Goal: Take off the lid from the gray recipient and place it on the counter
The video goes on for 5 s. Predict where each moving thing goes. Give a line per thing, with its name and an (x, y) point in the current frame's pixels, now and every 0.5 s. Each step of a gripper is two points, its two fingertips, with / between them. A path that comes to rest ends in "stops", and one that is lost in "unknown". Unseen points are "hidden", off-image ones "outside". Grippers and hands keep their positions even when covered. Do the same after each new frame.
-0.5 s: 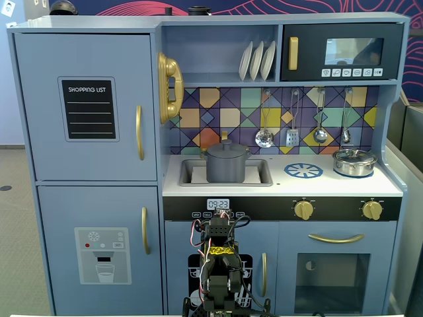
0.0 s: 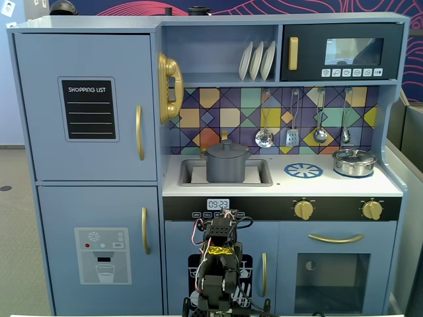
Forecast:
gray pot lid: (227, 149) (227, 149) (227, 149) (227, 149) (228, 149) (229, 149) (227, 147) (253, 137) (286, 160) (295, 177) (295, 179)
black robot gripper: (230, 223)/(225, 223) (229, 198)/(223, 198) (227, 173)/(220, 173) (227, 151)/(218, 151) (233, 146)/(220, 146) (232, 144)/(224, 144) (229, 142)/(222, 142) (254, 132)/(247, 131) (288, 155)/(282, 153) (300, 171)/(293, 168) (301, 174)/(291, 170)

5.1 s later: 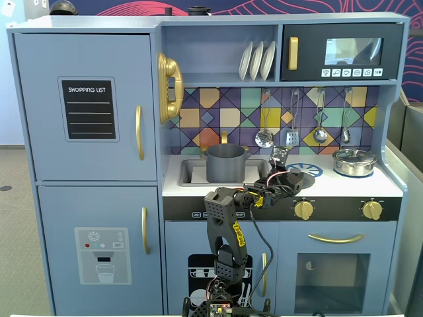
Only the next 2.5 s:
black robot gripper: (301, 175)/(291, 170) (274, 189)/(266, 186) (247, 203)/(240, 202) (229, 216)/(224, 216) (228, 223)/(223, 223) (229, 222)/(225, 222)

